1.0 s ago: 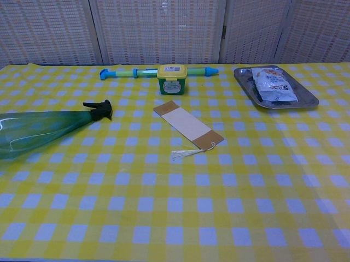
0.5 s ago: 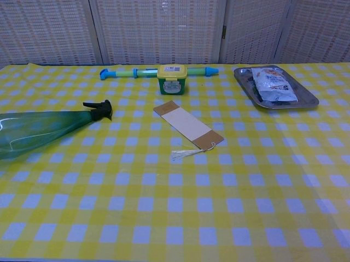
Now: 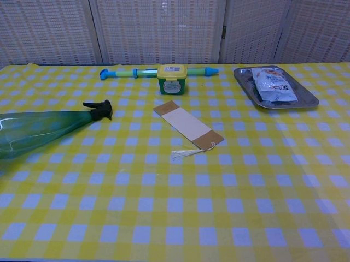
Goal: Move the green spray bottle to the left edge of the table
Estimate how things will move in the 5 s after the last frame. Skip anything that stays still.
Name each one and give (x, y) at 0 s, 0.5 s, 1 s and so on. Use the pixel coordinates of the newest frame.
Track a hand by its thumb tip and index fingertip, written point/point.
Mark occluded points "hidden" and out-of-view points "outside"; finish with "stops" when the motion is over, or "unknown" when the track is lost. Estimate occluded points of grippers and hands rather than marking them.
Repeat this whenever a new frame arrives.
green spray bottle: (42, 129) (42, 129) (42, 129) (42, 129) (42, 129) (42, 130) (42, 130) (38, 105) (16, 78) (4, 105) (4, 126)
left robot hand: outside (36, 95)/(33, 74) (81, 103)/(77, 84) (91, 110)/(86, 93) (86, 120)/(81, 104) (86, 123)/(82, 109) (85, 118)/(79, 107) (81, 76)/(69, 61) (42, 19)/(23, 5) outside outside

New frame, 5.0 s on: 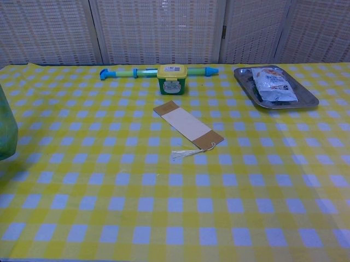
green spray bottle: (4, 126) (7, 138) (7, 143) (6, 150) (6, 159) (5, 166) stops

